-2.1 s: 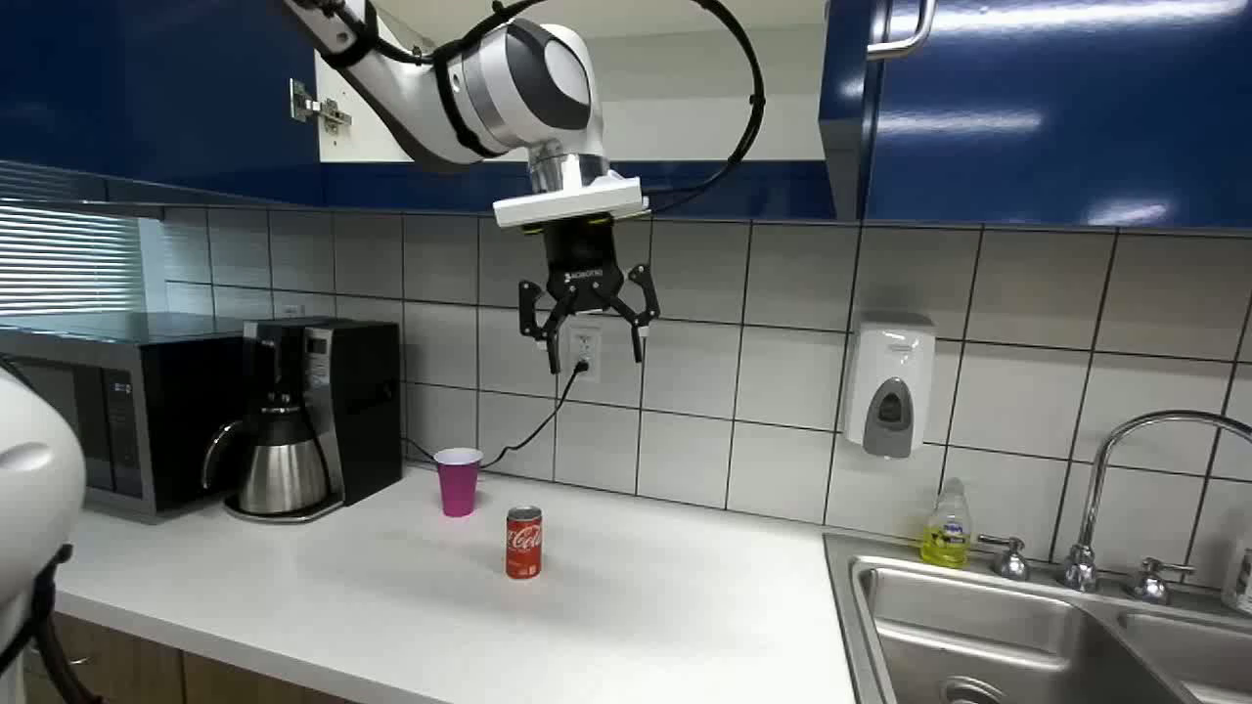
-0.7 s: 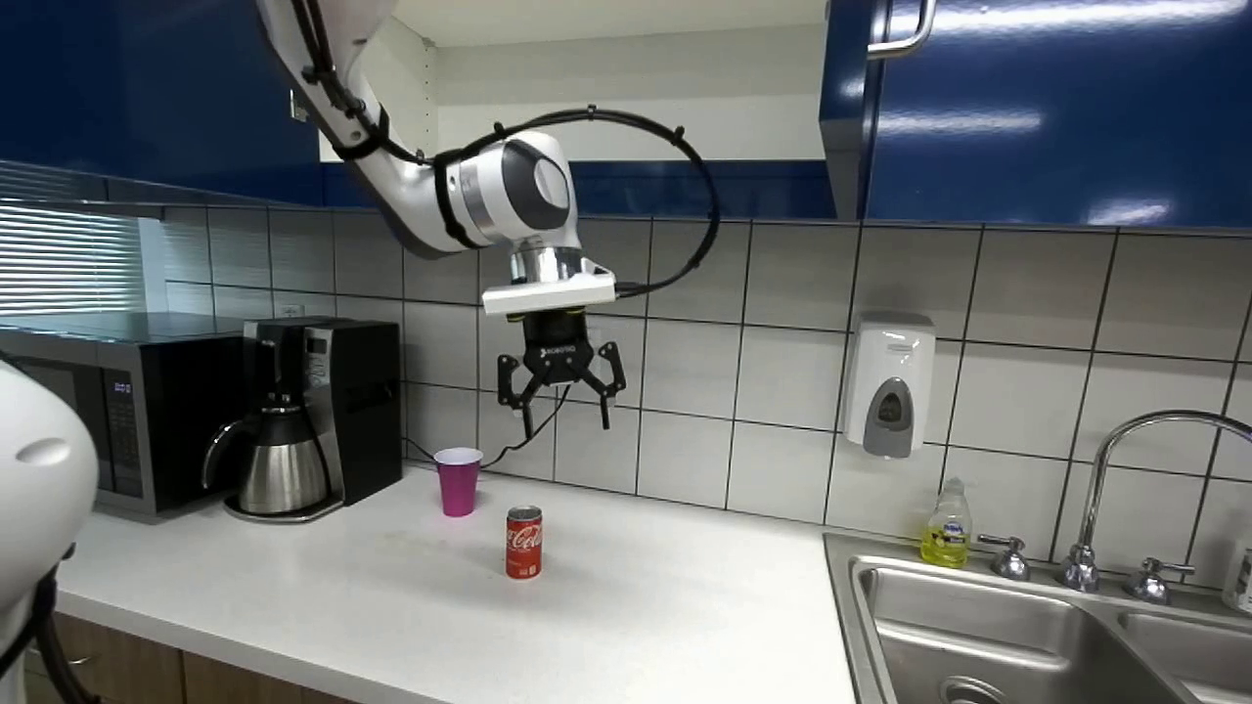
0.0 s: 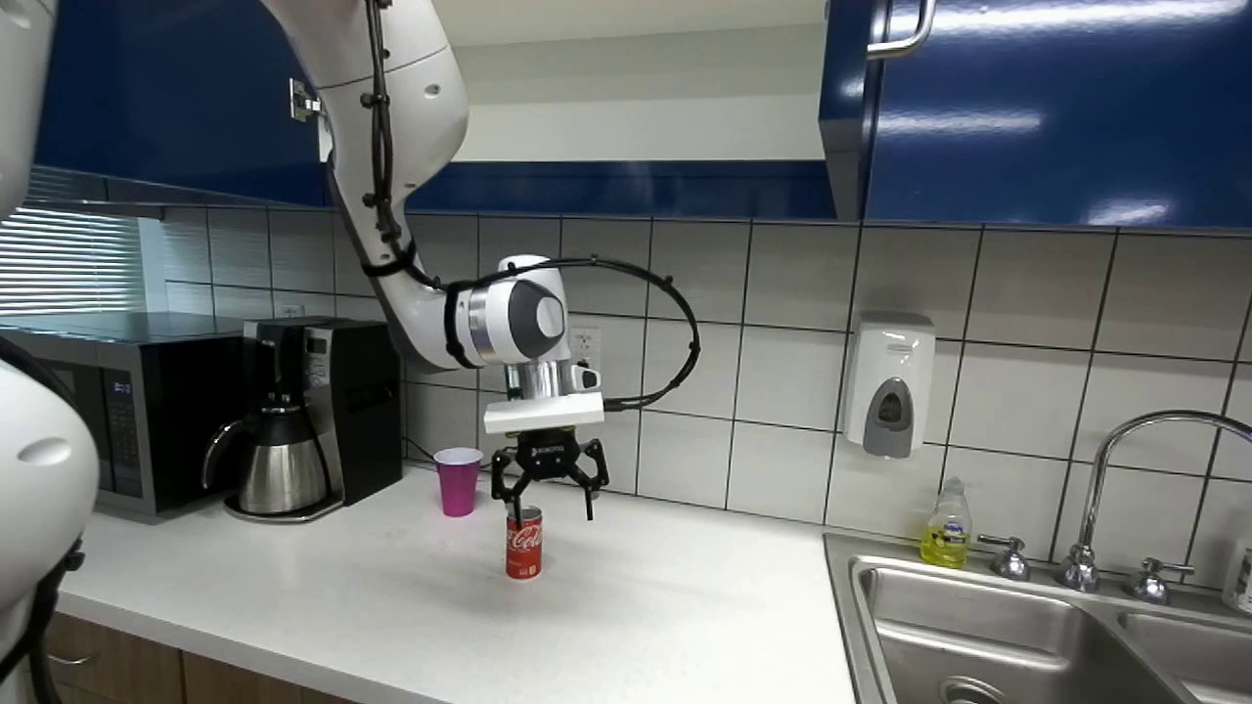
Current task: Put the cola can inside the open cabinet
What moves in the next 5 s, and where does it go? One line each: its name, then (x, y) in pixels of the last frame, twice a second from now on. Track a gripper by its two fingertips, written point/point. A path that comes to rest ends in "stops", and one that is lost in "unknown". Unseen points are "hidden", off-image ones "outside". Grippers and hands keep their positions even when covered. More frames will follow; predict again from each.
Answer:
red cola can: (524, 542) (524, 542) (524, 542) (524, 542) (524, 542) (525, 542) (530, 542) (541, 531) (547, 503) (539, 470) (533, 431)
gripper: (588, 516)/(524, 527) (571, 545)/(510, 556) (556, 543)/(498, 553) (553, 542)/(497, 550) (550, 538)/(496, 545) (548, 533)/(501, 539) (545, 534)/(510, 539) (562, 525)/(527, 531) (568, 498)/(533, 504) (562, 464)/(526, 469) (554, 426)/(516, 432)

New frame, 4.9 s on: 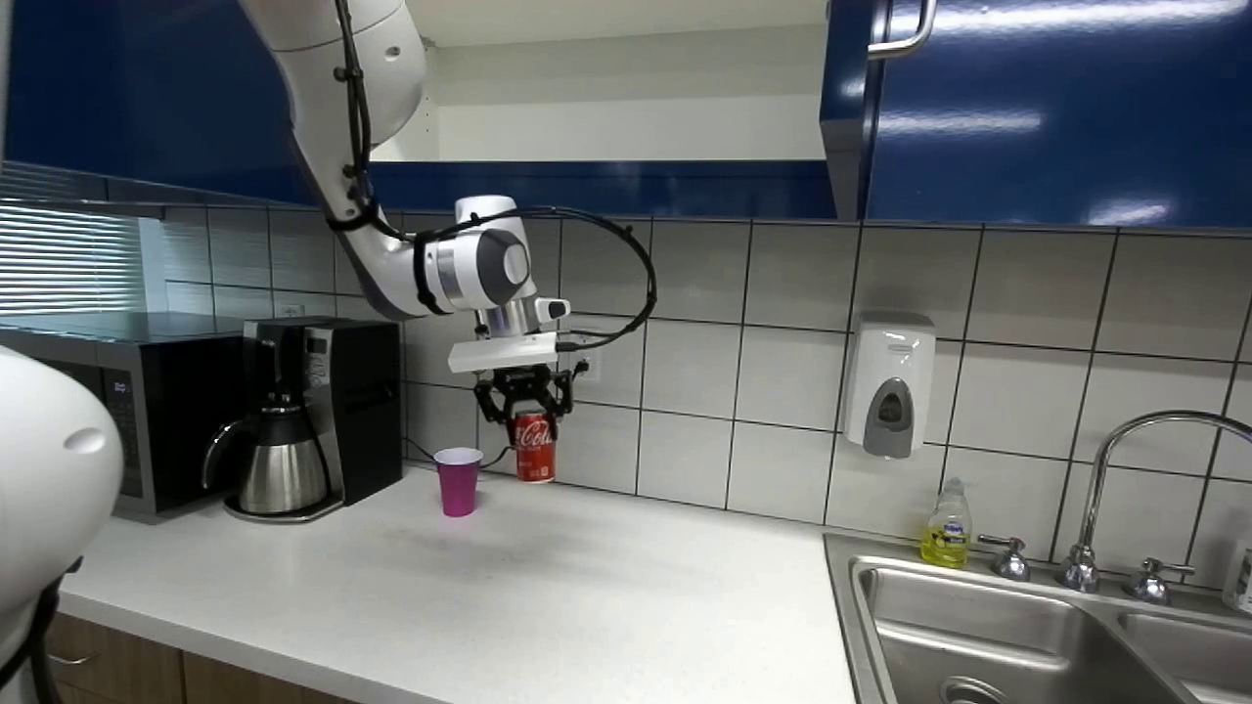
red cola can: (534, 446) (529, 390) (524, 331) (522, 275) (523, 224) (526, 175) (530, 142) (536, 121) (541, 110) (547, 117) (550, 123)
gripper: (554, 439)/(517, 444) (554, 383)/(514, 389) (547, 325)/(506, 332) (546, 267)/(503, 275) (546, 211)/(504, 221) (550, 161)/(508, 171) (554, 131)/(514, 142) (557, 107)/(518, 118) (563, 100)/(525, 111) (569, 110)/(533, 120) (571, 116)/(535, 125)

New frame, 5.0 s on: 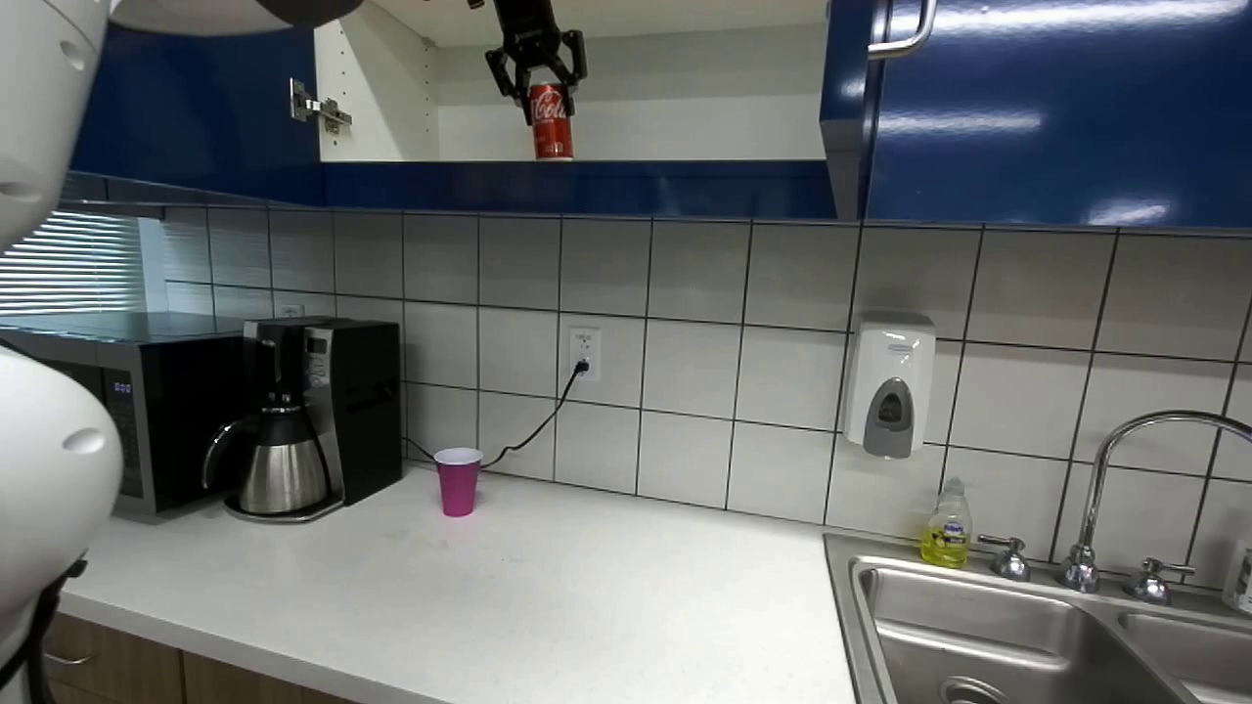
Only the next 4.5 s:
gripper: (571, 116)/(535, 125) (576, 118)/(541, 126) (589, 119)/(537, 131) (589, 115)/(537, 127) (587, 107)/(535, 117) (582, 89)/(527, 99) (579, 62)/(521, 73) (563, 56)/(499, 66) (542, 82)/(470, 88) (530, 156)/(454, 161)

